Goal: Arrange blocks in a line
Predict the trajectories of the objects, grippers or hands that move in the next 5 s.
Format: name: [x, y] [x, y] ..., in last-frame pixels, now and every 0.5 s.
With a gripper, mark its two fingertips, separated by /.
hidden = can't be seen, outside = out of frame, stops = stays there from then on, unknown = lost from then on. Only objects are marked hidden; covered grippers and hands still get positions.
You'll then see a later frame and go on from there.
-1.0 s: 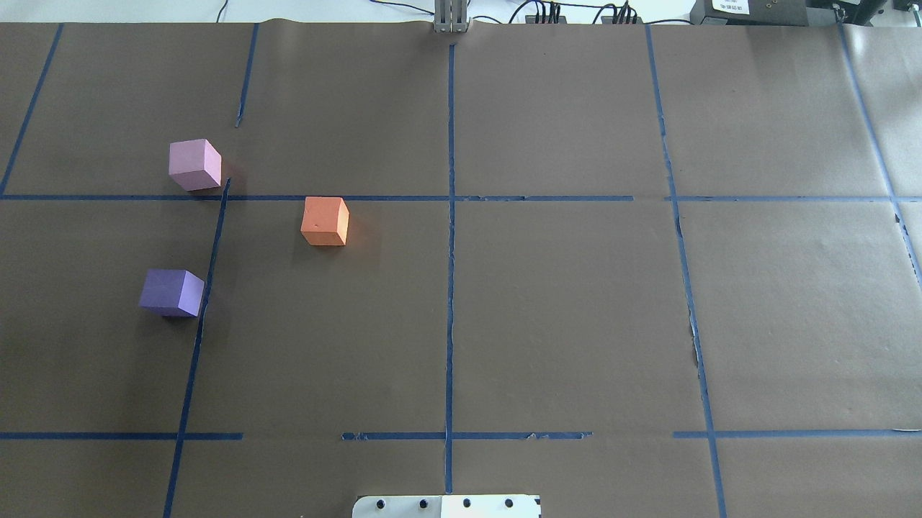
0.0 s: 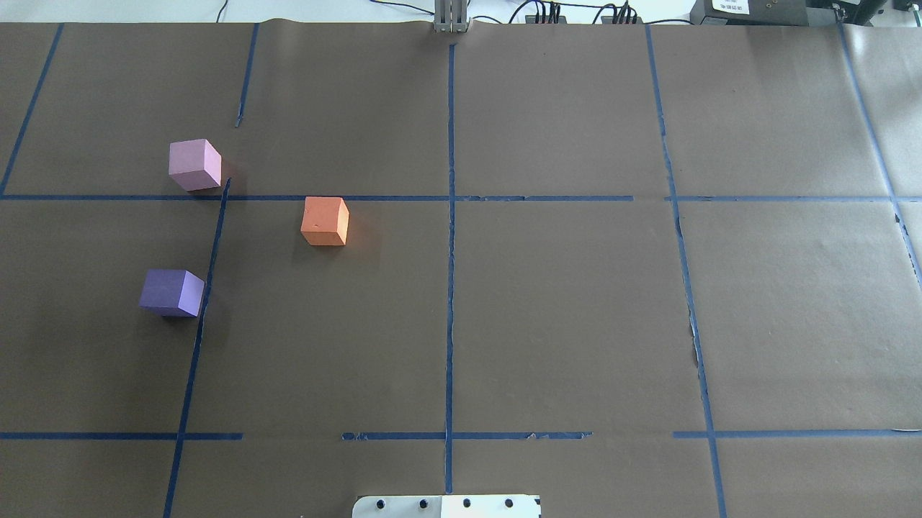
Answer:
orange block: [324, 222] [324, 222] [324, 222] [324, 222] [324, 222] [324, 222] [324, 222] [325, 222] [330, 223] [250, 216] [188, 213]
robot's left gripper: outside outside outside outside outside/[22, 166] [144, 158]/[191, 167] [276, 188]/[327, 193] [301, 204]/[352, 206] [316, 227]/[350, 229] [264, 212]/[295, 213] [171, 216]/[202, 219]

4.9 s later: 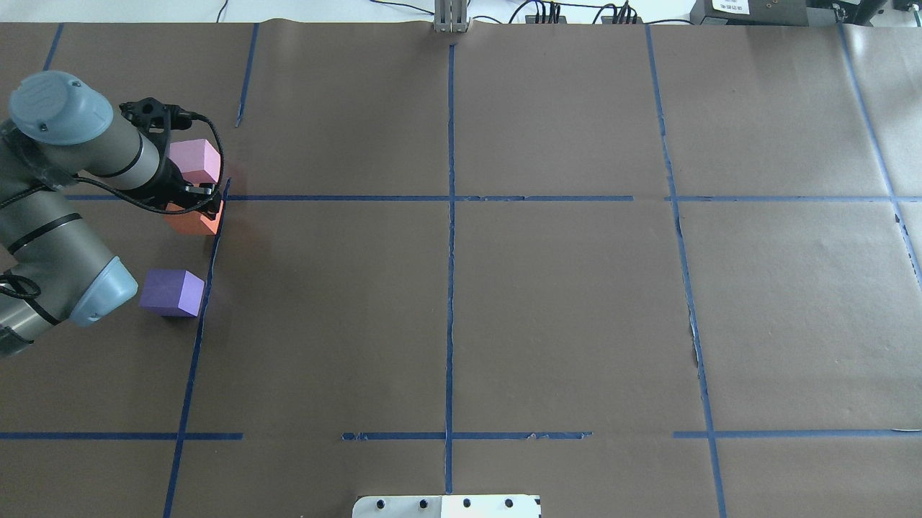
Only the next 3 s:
robot's left gripper: [186, 213]/[217, 215] [168, 219]/[197, 222] [165, 218]/[203, 222] [119, 165]/[171, 168] outside outside outside

